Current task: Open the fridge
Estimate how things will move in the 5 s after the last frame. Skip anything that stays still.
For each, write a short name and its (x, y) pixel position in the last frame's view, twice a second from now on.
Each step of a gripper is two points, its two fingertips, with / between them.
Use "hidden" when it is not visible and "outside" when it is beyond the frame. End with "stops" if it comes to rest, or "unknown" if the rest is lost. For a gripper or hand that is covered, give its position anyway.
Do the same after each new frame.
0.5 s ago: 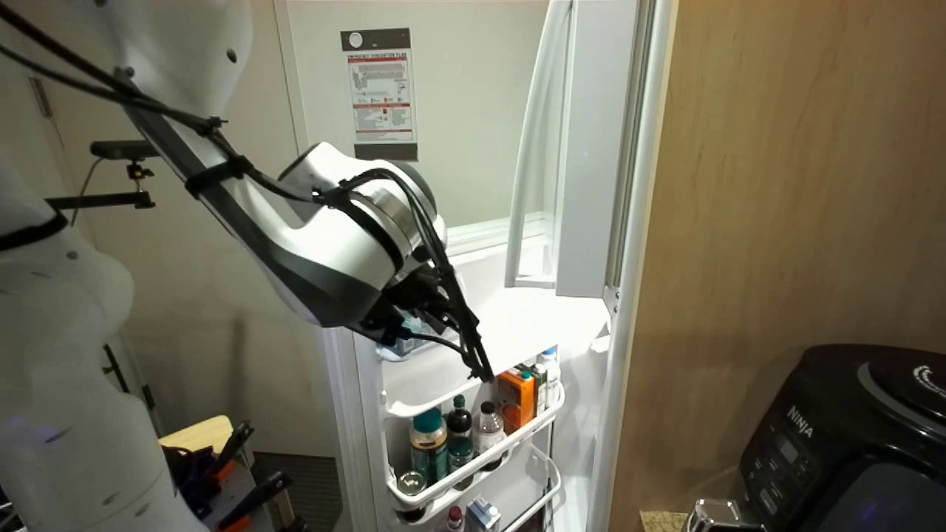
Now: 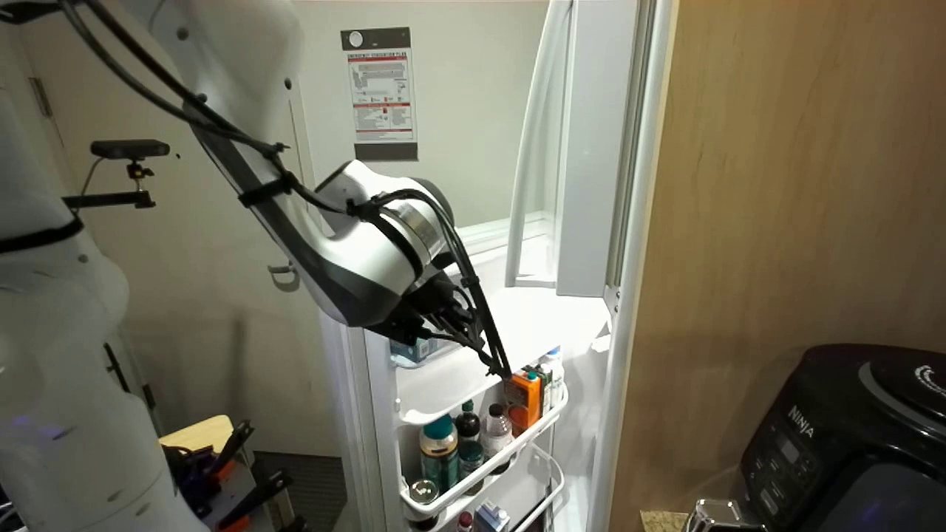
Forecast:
white lower fridge door: (457, 393) (462, 397) (466, 400) (465, 398) (459, 394) (453, 389) (448, 384) (442, 379) stops
gripper: (480, 347)/(467, 342) (457, 323)/(456, 323) (454, 309)/(453, 309) (446, 304)/(445, 304) (436, 304)/(434, 304) (414, 316)/(413, 316) (390, 317)/(389, 317) (389, 294)/(388, 294) (391, 289)/(386, 287) stops

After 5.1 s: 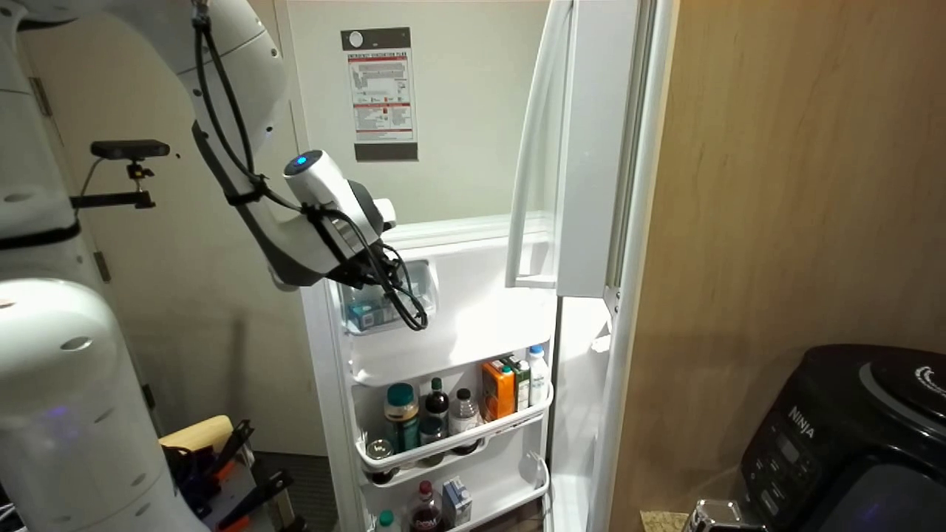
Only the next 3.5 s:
white lower fridge door: (439, 375) (438, 373) (436, 370) (436, 367) (435, 363) stops
gripper: (398, 286)/(381, 281) (388, 272)/(360, 262) (380, 269)/(352, 259) (377, 265)/(350, 255) (373, 258)/(347, 247) (372, 252)/(347, 242) stops

